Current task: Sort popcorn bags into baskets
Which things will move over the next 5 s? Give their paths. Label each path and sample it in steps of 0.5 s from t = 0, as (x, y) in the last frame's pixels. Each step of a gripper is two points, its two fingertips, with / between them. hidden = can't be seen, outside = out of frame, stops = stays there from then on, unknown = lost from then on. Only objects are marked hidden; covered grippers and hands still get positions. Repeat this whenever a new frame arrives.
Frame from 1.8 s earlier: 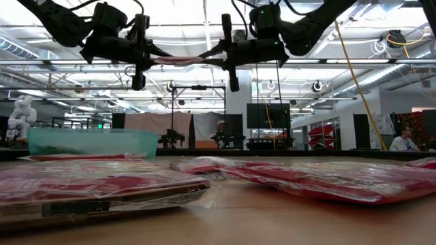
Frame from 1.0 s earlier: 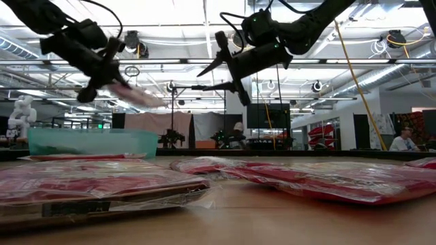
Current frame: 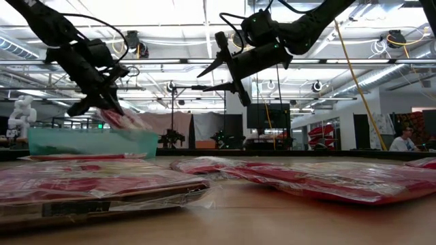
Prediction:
red popcorn bag: (124, 122) (123, 131) (121, 139) (117, 143) (114, 145) (117, 146) (123, 146) (127, 146) stops
red popcorn bag: (83, 157) (83, 157) (83, 157) (83, 157) (83, 157) (83, 157) (83, 157) (83, 157) (83, 157) (83, 157) (99, 154)
teal plastic basket: (93, 144) (93, 144) (93, 144) (93, 144) (93, 144) (95, 144) (99, 144) (102, 144) stops
robot's left gripper: (122, 116)/(123, 115) (123, 125)/(125, 123) (113, 132)/(123, 126) (116, 133)/(126, 127) (104, 144)/(110, 142) (116, 144)/(121, 141) (115, 115)/(120, 111) (81, 105)/(87, 100) (37, 136)/(53, 133) (35, 163)/(48, 171) (62, 164)/(62, 164)
robot's right gripper: (198, 79)/(203, 90) (198, 79)/(203, 90) (198, 78)/(203, 90) (198, 78)/(203, 90) (198, 78)/(203, 90) (198, 77)/(203, 89) (201, 61)/(205, 74) (241, 61)/(245, 74) (259, 63)/(262, 76) (263, 57)/(265, 70) (251, 52)/(255, 66)

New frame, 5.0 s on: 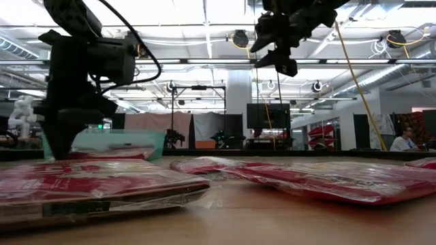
red popcorn bag: (99, 154) (154, 142) (149, 148) (145, 154) (142, 158) (129, 154) (134, 149) (147, 136) (157, 130) (170, 131) (173, 132)
robot's left gripper: (62, 164)/(62, 164) (129, 87)/(129, 87) (121, 100)/(121, 99) (104, 139)/(108, 132) (97, 139)/(103, 130) (107, 141)/(115, 133) (124, 137)/(131, 128) (161, 111)/(165, 93) (164, 114)/(158, 98) (159, 121)/(159, 120) (177, 127)/(175, 115)
robot's right gripper: (251, 52)/(255, 66) (236, 47)/(243, 61) (241, 70)/(252, 85) (223, 101)/(233, 115) (197, 143)/(212, 164) (183, 149)/(189, 161) (187, 133)/(187, 133) (197, 110)/(197, 110) (196, 99)/(196, 99) stops

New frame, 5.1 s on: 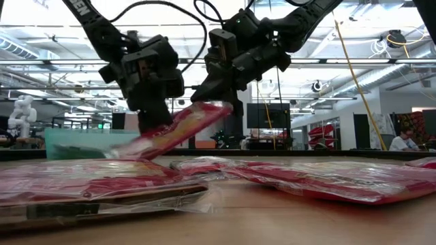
red popcorn bag: (173, 132) (174, 136) (177, 79) (137, 86) (105, 105) (94, 122) (95, 131) (91, 134) (91, 138) (91, 143) (92, 145)
robot's left gripper: (171, 135)/(169, 125) (171, 124)/(171, 123) (175, 75)/(175, 74) (132, 79)/(133, 79) (102, 93)/(103, 93) (92, 109)/(93, 108) (88, 118)/(90, 117) (87, 120)/(88, 120) (86, 124)/(89, 124) (77, 119)/(88, 118) (110, 121)/(116, 119)
robot's right gripper: (193, 100)/(193, 100) (198, 93)/(198, 93) (229, 66)/(232, 71) (240, 76)/(242, 81) (245, 85)/(247, 90) stops

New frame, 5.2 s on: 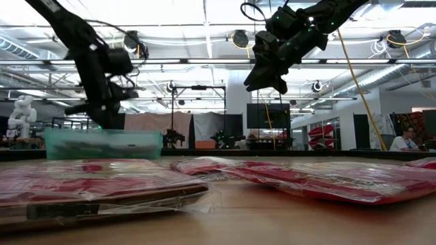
red popcorn bag: (222, 167) (222, 167) (222, 167) (222, 167) (222, 167) (222, 167) (222, 167) (228, 167) (231, 145) (231, 108) (222, 70)
red popcorn bag: (338, 181) (338, 181) (338, 181) (338, 181) (338, 181) (338, 181) (338, 181) (340, 182) (347, 183) (355, 185) (357, 185)
robot's left gripper: (113, 135)/(115, 134) (88, 143)/(90, 143) (101, 118)/(101, 118) (125, 96)/(125, 96) (123, 92)/(125, 89) (139, 85)/(140, 79) (169, 131)/(171, 121) (199, 166)/(199, 164) (210, 157)/(210, 157) (214, 79)/(214, 79) (198, 40)/(198, 40)
robot's right gripper: (245, 85)/(247, 89) (245, 83)/(247, 89) (244, 82)/(247, 88) (262, 83)/(267, 90) (344, 94)/(356, 101) (375, 95)/(384, 101) (325, 86)/(337, 98) (318, 84)/(332, 96) (290, 78)/(303, 91) (246, 57)/(256, 76) (219, 41)/(224, 63)

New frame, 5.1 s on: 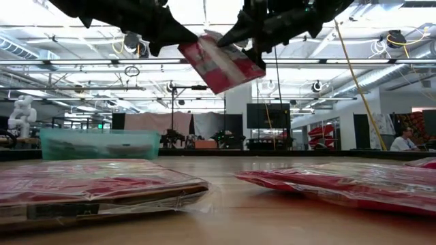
red popcorn bag: (220, 63) (218, 64) (219, 58) (212, 42) (205, 31) (201, 36) (196, 45) (190, 39) (193, 44) (191, 42) (183, 50)
robot's left gripper: (197, 39)/(197, 39) (190, 37)/(191, 33) (160, 57)/(166, 46) (171, 64)/(180, 43) (199, 73)/(207, 48) (213, 41)/(213, 38) (202, 52)/(202, 51) (194, 38)/(194, 36) (197, 41)/(198, 39) (198, 39)/(198, 37) (191, 43)/(192, 31)
robot's right gripper: (218, 46)/(221, 65) (219, 54)/(219, 56) (226, 52)/(225, 51) (217, 35)/(216, 32) (213, 24)/(213, 23) (215, 33)/(214, 31) (221, 46)/(221, 43) (214, 35)/(216, 46) (206, 36)/(207, 46) (207, 40)/(207, 40) (212, 43)/(212, 44)

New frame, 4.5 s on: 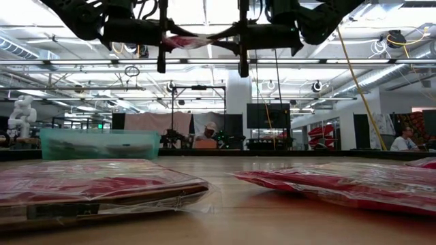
red popcorn bag: (191, 42) (183, 50) (176, 58) (162, 74) (133, 111) (131, 126) (134, 133) (131, 137) (129, 141) stops
robot's left gripper: (198, 39)/(198, 37) (191, 43)/(192, 31) (189, 45)/(190, 44) (158, 71)/(159, 69) (127, 102)/(129, 101) (130, 120)/(132, 119) (135, 129)/(137, 128) (124, 131)/(139, 123) (119, 105)/(130, 98) (130, 90)/(137, 82) (123, 96)/(130, 88)
robot's right gripper: (207, 40)/(207, 40) (212, 43)/(212, 44) (212, 47)/(212, 50) (217, 48)/(218, 60) (217, 49)/(219, 61) (218, 54)/(220, 65) (218, 57)/(220, 68) (219, 59)/(221, 69) (218, 58)/(221, 69) (245, 52)/(251, 64) (359, 74)/(370, 81)

